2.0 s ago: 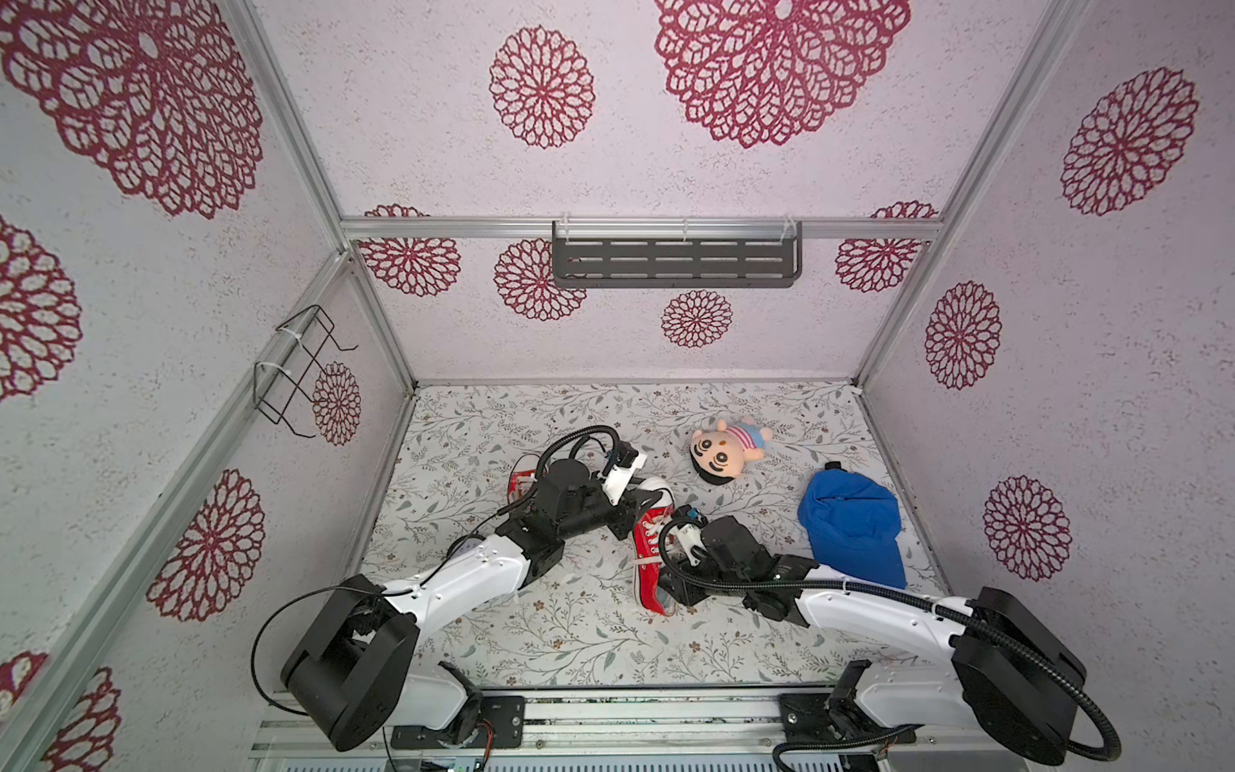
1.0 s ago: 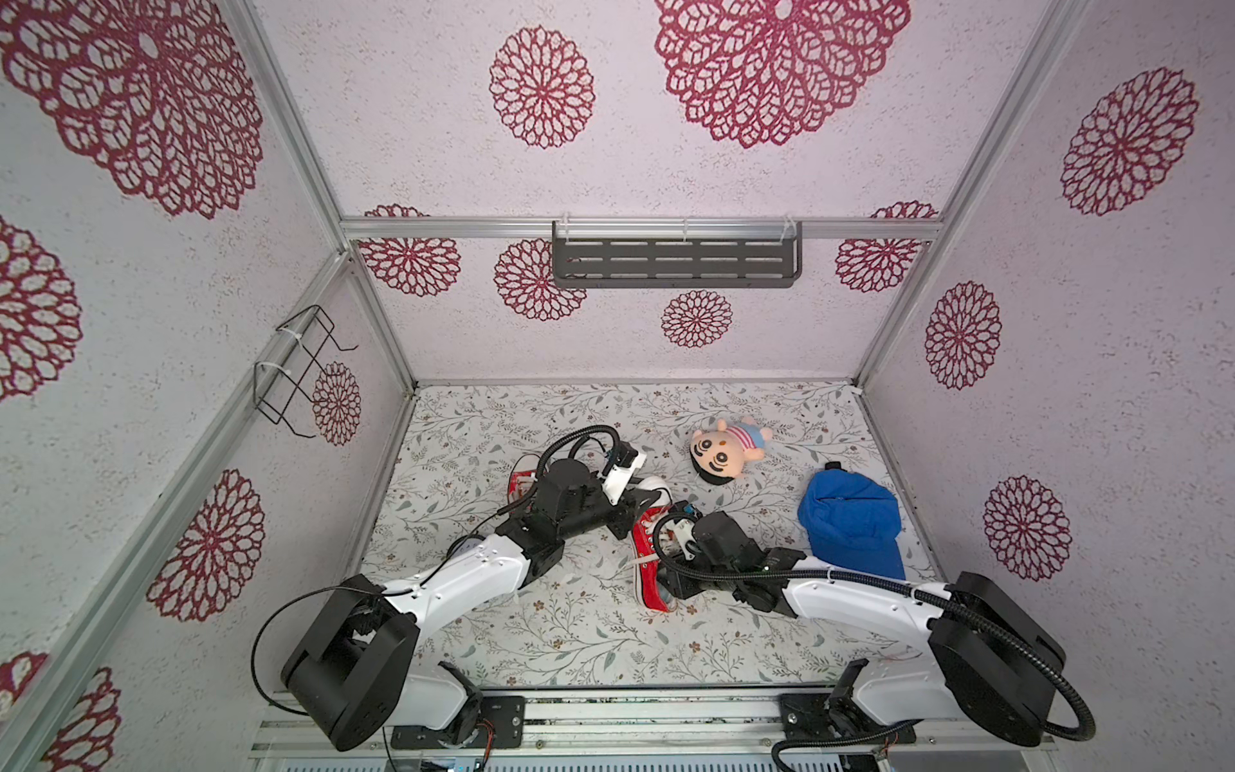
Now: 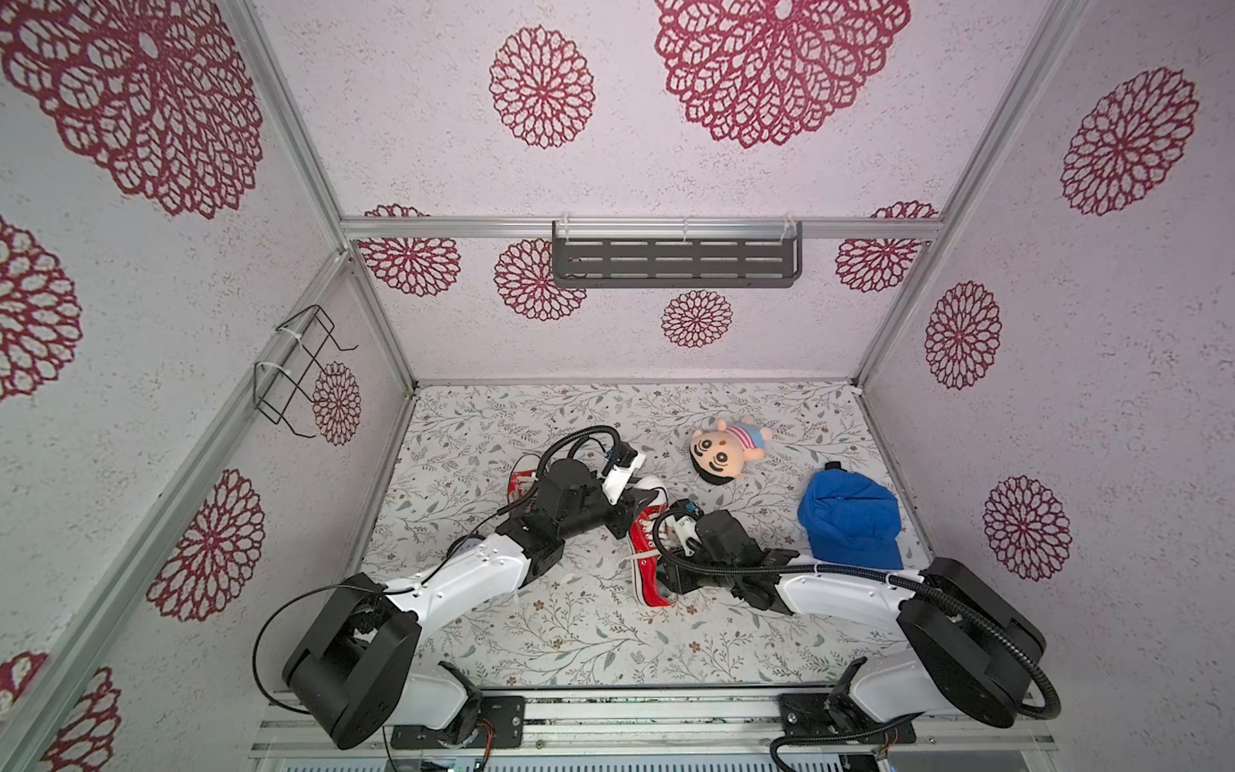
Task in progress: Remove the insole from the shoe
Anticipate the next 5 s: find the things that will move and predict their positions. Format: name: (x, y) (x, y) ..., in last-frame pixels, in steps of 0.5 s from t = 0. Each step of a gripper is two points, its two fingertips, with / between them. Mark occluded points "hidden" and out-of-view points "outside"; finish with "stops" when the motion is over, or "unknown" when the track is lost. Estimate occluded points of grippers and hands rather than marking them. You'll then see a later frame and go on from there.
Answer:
red sneaker with white laces: (650, 544) (651, 543) (656, 540) (650, 519) (620, 502) (601, 461) (618, 476) (641, 507) (642, 497) (635, 468) (624, 466)
gray-blue insole: (658, 550) (659, 550) (662, 547) (670, 542) (704, 578) (732, 562) stops
robot's left gripper: (649, 486)/(658, 495) (647, 484)/(657, 494) (656, 480)/(666, 491) (650, 468)/(661, 480) (621, 459)/(633, 468) (566, 386)/(578, 391) (598, 411)/(607, 416) (635, 439)/(640, 445) (607, 421)/(627, 436) (494, 461)/(538, 465) (482, 535)/(524, 522)
robot's right gripper: (650, 569)/(663, 565) (654, 568)/(661, 566) (668, 555)/(669, 555) (683, 551)/(685, 552) (729, 607)/(731, 607) (753, 582)/(755, 583) (736, 508)/(772, 513) (645, 500)/(665, 491) (653, 487)/(656, 487) (635, 448)/(640, 449) (628, 445)/(650, 452)

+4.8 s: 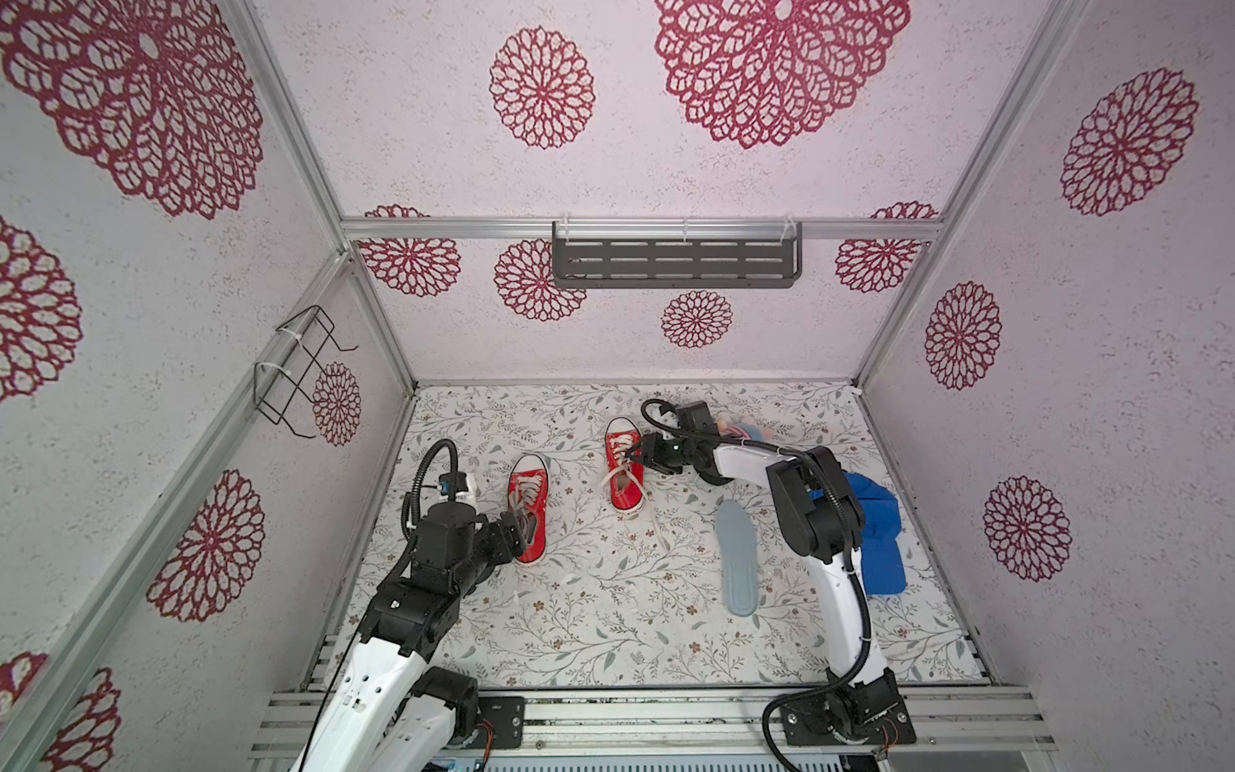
red sneaker with white laces: (527, 508) (527, 508) (527, 508) (529, 507) (540, 510) (578, 555) (606, 581) stops
robot's left gripper: (478, 524)/(521, 514) (496, 533)/(533, 518) (501, 509)/(532, 495) (529, 506)/(536, 502) (535, 499)/(537, 498) (578, 558)/(581, 557) (609, 576)/(612, 574) (593, 557)/(621, 551) (563, 622)/(583, 615) (570, 625)/(593, 621) (582, 615)/(587, 615)
robot's right gripper: (625, 452)/(640, 458) (656, 418)/(685, 421) (707, 496)/(740, 495) (720, 511)/(755, 514) (720, 510)/(755, 515) (728, 518)/(763, 526) (732, 524)/(766, 532) (713, 540)/(747, 543) (644, 597)/(676, 584) (620, 612)/(650, 598) (624, 614)/(649, 604)

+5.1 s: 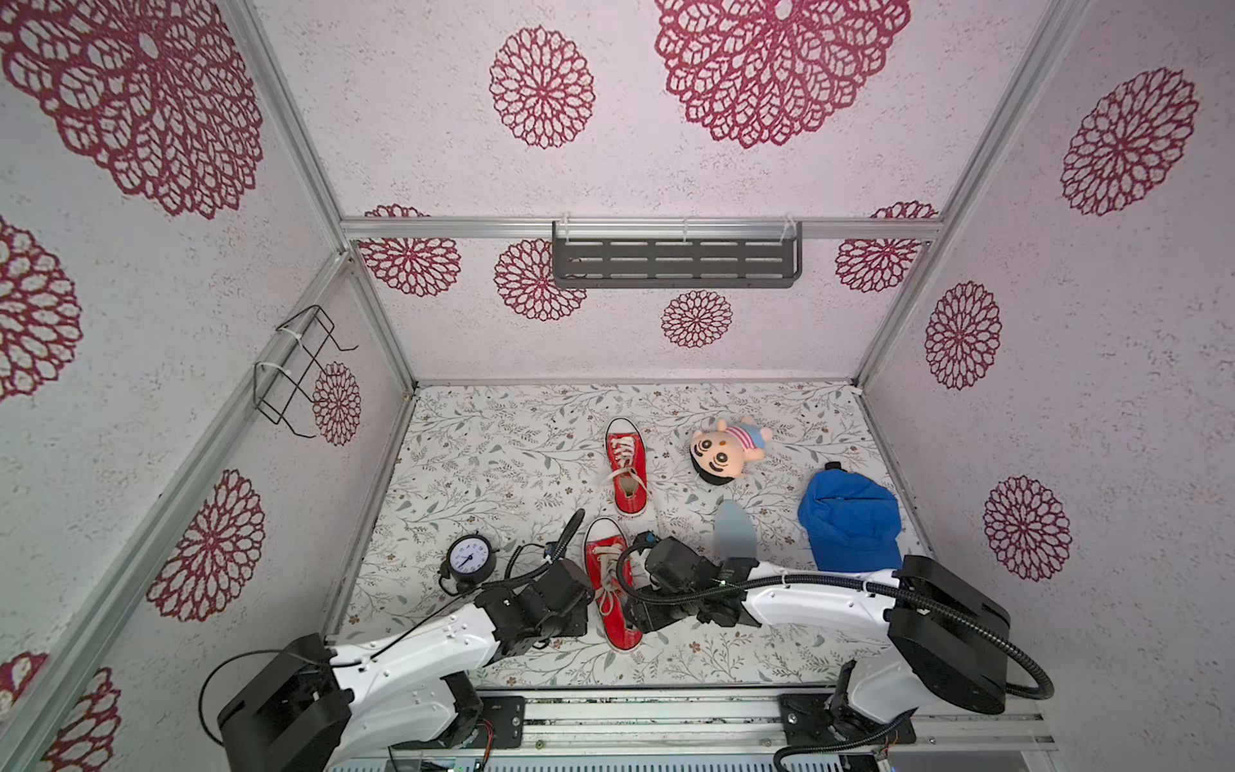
robot's left gripper: (576, 611)/(577, 611) (552, 571)/(553, 571) (551, 550)/(559, 548) (553, 634)/(583, 632) (570, 620)/(600, 624) (573, 595)/(574, 596) (551, 487)/(552, 486) (570, 494)/(571, 494) (566, 491)/(567, 491) (558, 488)/(559, 488) (515, 505)/(548, 498)
robot's right gripper: (624, 615)/(649, 605) (623, 616)/(647, 607) (624, 616)/(646, 608) (623, 615)/(645, 607) (624, 615)/(646, 607) (625, 614)/(645, 607) (625, 615)/(644, 610) (621, 606)/(647, 592) (614, 591)/(636, 570) (626, 579)/(627, 578) (630, 581)/(633, 580)

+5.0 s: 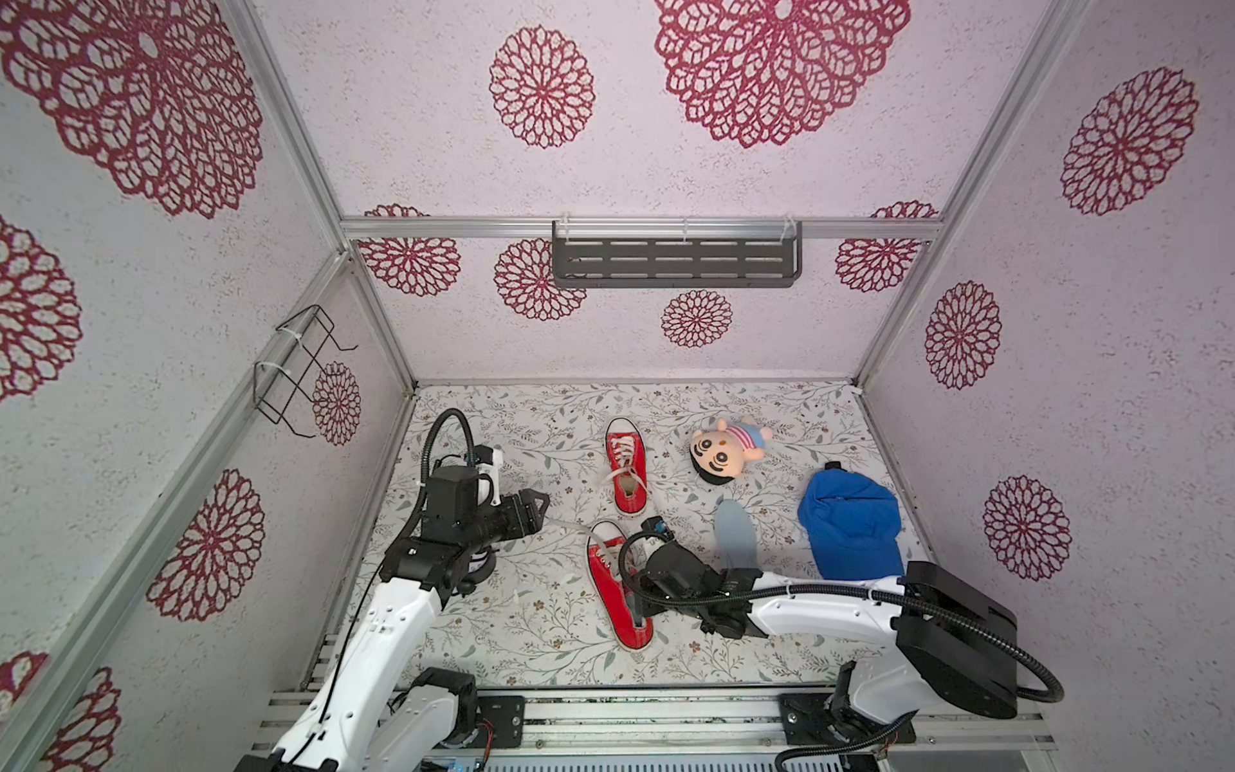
robot's left gripper: (517, 507)/(549, 501) (588, 600)/(620, 602) (605, 588)/(634, 589) (605, 585)/(606, 585) (601, 584)/(602, 584) (605, 586)/(606, 586) (614, 579)/(616, 579) (615, 579)/(616, 579) (610, 575)/(612, 575) (618, 569)/(619, 569) (619, 580)/(620, 580)
robot's right gripper: (631, 581)/(634, 580) (632, 580)/(635, 579) (631, 581)/(634, 581) (635, 582)/(637, 582) (650, 584)/(652, 584) (645, 588)/(660, 581) (632, 597)/(661, 574) (622, 583)/(652, 560) (651, 536)/(674, 527) (685, 534)/(713, 532) (685, 555)/(721, 548)

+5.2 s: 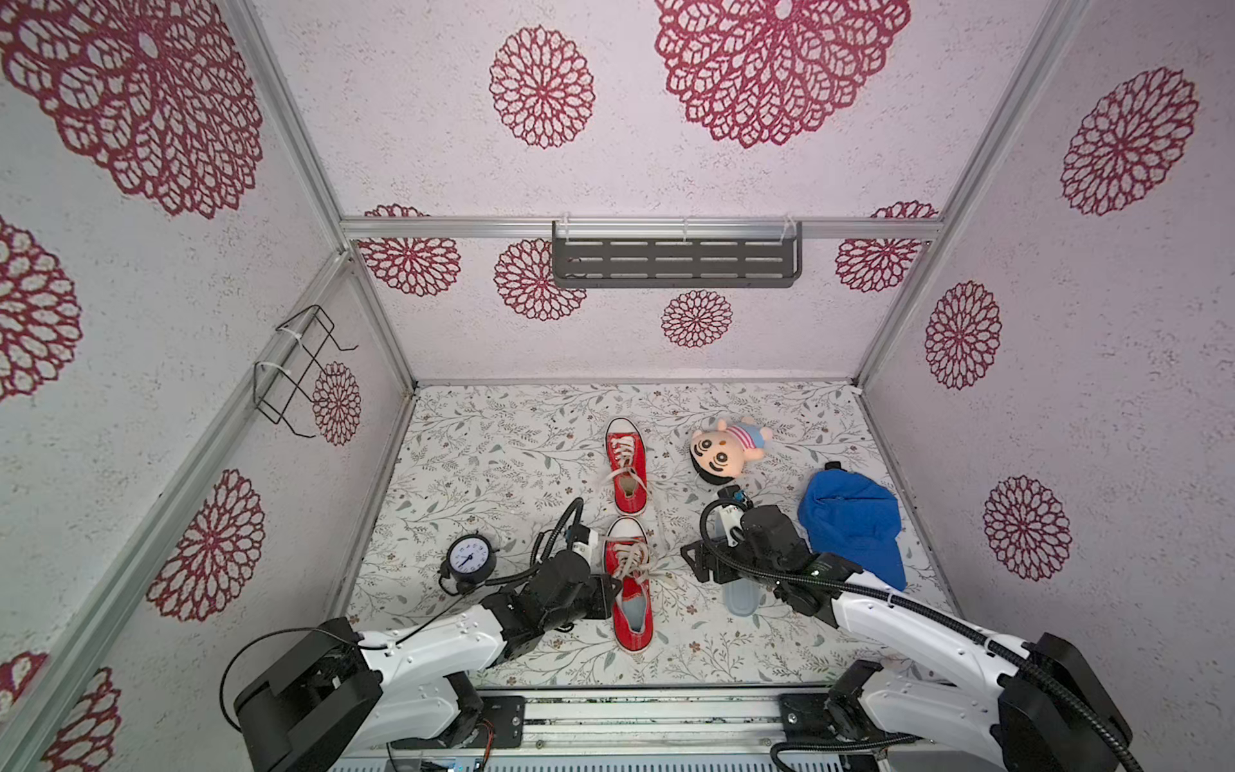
robot's left gripper: (617, 585)/(618, 585) (599, 576)/(619, 576) (619, 556)/(642, 559) (635, 548)/(651, 551) (641, 548)/(642, 548) (613, 526)/(615, 526) (593, 551)/(614, 556) (643, 547)/(662, 558) (644, 550)/(664, 563) (643, 554)/(657, 562) (652, 547)/(654, 548)
robot's right gripper: (681, 553)/(717, 544) (663, 560)/(684, 558) (651, 552)/(668, 559) (647, 557)/(659, 565) (650, 560)/(651, 561) (673, 554)/(674, 554) (684, 561)/(686, 561) (677, 559)/(679, 559) (672, 553)/(674, 553) (672, 554)/(674, 554) (661, 550)/(688, 550)

